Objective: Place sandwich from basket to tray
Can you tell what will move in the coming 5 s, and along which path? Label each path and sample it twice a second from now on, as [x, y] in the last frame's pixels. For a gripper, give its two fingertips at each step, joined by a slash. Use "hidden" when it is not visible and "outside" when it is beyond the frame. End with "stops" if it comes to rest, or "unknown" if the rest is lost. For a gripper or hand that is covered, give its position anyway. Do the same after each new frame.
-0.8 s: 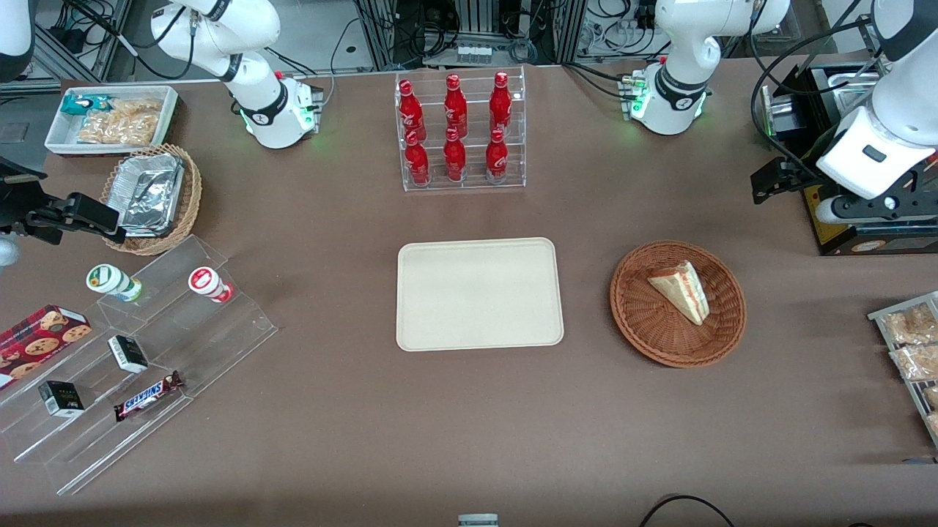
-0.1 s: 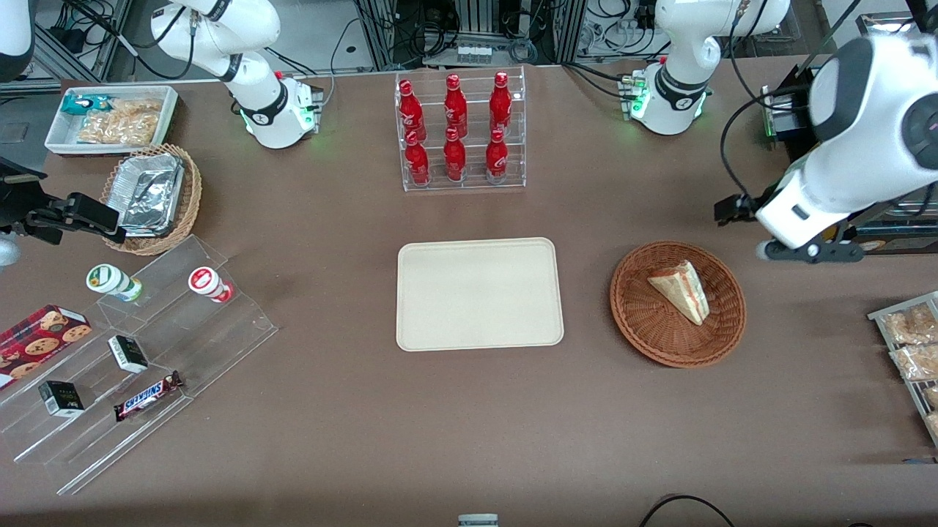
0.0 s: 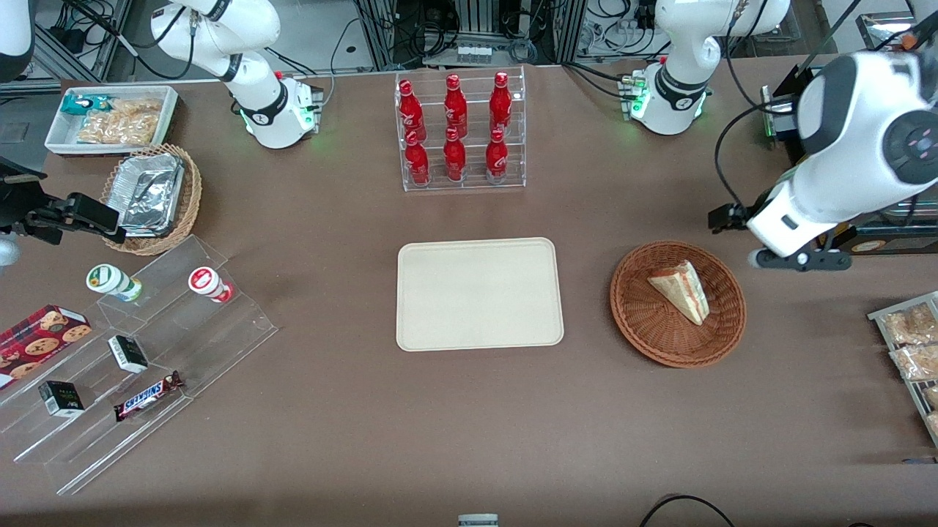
triangular sandwich: [680, 291] [680, 291] [680, 291] [680, 291] [683, 290] [651, 292] [579, 295] [502, 291] [475, 288] [479, 294] [479, 294]
gripper: [715, 229]/[767, 230] [686, 260]/[729, 256] [685, 283]/[713, 257] [677, 293]/[696, 263] [673, 288]/[685, 271] [671, 282]/[678, 279] [576, 279]/[583, 278] [499, 269]/[506, 268] [477, 273]/[483, 272] [475, 282]/[488, 279] [463, 284]/[502, 274]

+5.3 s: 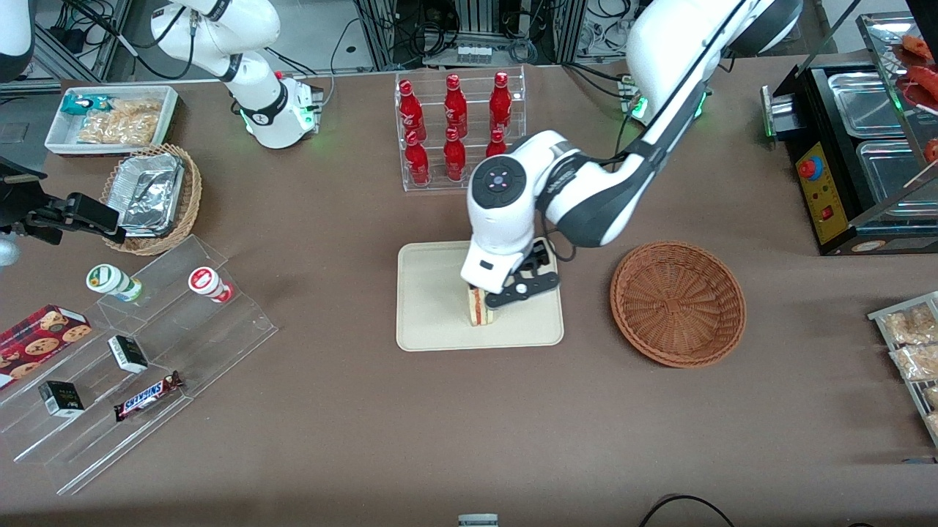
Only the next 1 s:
gripper: [488, 288]/[530, 273] [561, 306]/[604, 288] [626, 281]/[674, 270]

